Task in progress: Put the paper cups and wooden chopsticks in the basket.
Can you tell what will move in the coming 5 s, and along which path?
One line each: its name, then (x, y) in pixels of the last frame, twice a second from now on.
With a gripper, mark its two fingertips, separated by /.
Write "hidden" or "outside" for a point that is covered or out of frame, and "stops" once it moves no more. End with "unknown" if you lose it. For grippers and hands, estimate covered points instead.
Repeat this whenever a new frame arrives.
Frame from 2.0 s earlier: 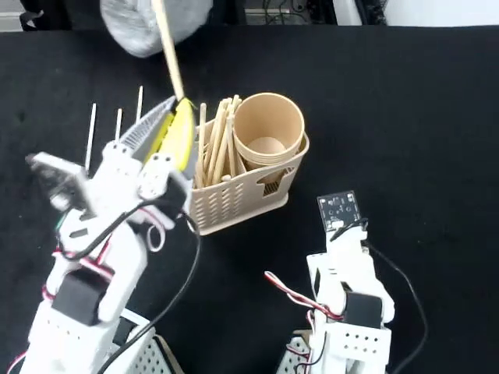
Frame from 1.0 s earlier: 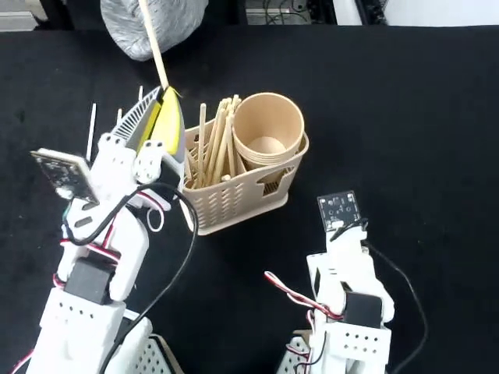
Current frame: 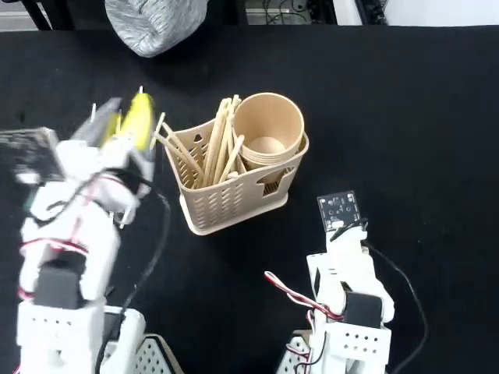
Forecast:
wooden chopstick: (87, 162) (87, 162) (87, 162) (87, 162) hidden (92, 87) (122, 76) (154, 88) (194, 131) (224, 158) (228, 160)
left gripper: (120, 98)/(143, 93) (62, 125)/(86, 121) (74, 138)/(94, 135) (83, 146)/(97, 144) (85, 134)/(92, 132) (88, 102)/(97, 100) (126, 90)/(140, 89) (160, 103)/(175, 102) (170, 119)/(194, 120) (126, 110)/(152, 107) (90, 133)/(116, 129)

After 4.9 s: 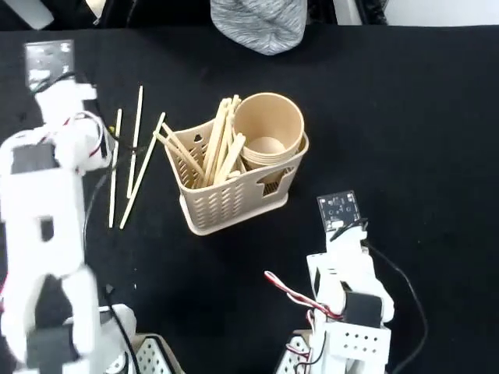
wooden chopstick: (115, 168) (115, 168) (114, 168) (113, 157) (122, 111) (132, 86) (164, 91) (196, 97) (190, 107) (191, 121) (199, 136)
left gripper: (86, 131)/(112, 128) (106, 140)/(131, 135) (111, 157)/(119, 157) (109, 154)/(116, 153) (118, 110)/(128, 109) (127, 83)/(138, 83) (160, 90)/(172, 92) (193, 98)/(205, 101) (186, 109)/(199, 112) (162, 116)/(179, 116) (126, 119)/(149, 116)

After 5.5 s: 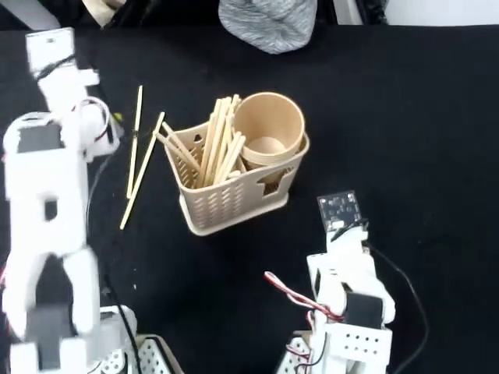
wooden chopstick: (135, 142) (135, 142) (135, 142) (128, 130) (122, 118) (105, 104) (92, 92) (137, 88) (193, 91) (211, 127) (218, 150)
left gripper: (90, 122)/(119, 115) (111, 118)/(138, 112) (130, 122)/(149, 118) (124, 113)/(138, 110) (118, 104)/(126, 103) (101, 99)/(111, 97) (92, 100)/(105, 98) (141, 102)/(155, 103) (194, 102)/(207, 105) (186, 111)/(212, 113) (120, 122)/(158, 118)

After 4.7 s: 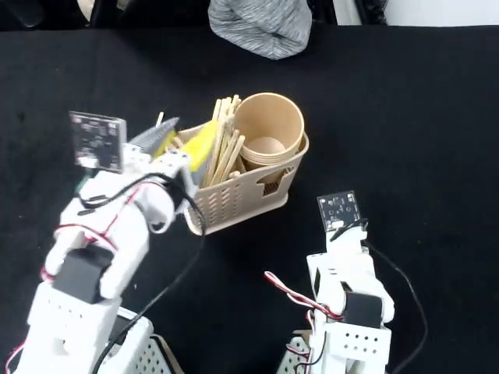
wooden chopstick: (143, 171) (143, 171) (142, 171) (142, 171) (139, 166) (123, 145) (108, 130) (94, 125) (92, 108) (152, 107) (193, 127)
left gripper: (179, 118)/(215, 121) (81, 125)/(119, 116) (104, 132)/(132, 127) (128, 140)/(144, 138) (143, 144)/(151, 144) (124, 130)/(132, 130) (106, 122)/(115, 121) (90, 123)/(101, 122) (93, 114)/(106, 111) (154, 113)/(170, 113) (188, 122)/(209, 125)

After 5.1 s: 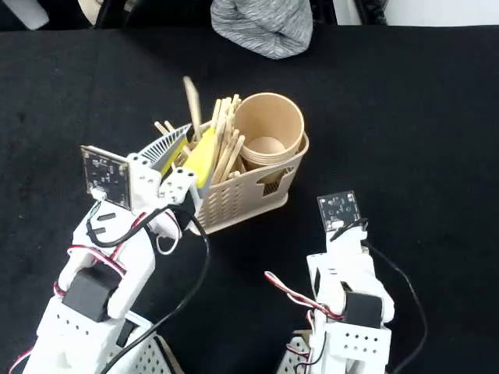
wooden chopstick: (198, 131) (220, 154) stops
left gripper: (192, 123)/(213, 127) (160, 129)/(191, 133) (86, 132)/(120, 125) (52, 153)/(68, 148) (57, 172)/(66, 169) (69, 188)/(78, 185) (81, 203)/(90, 201) (85, 209)/(94, 207) stops

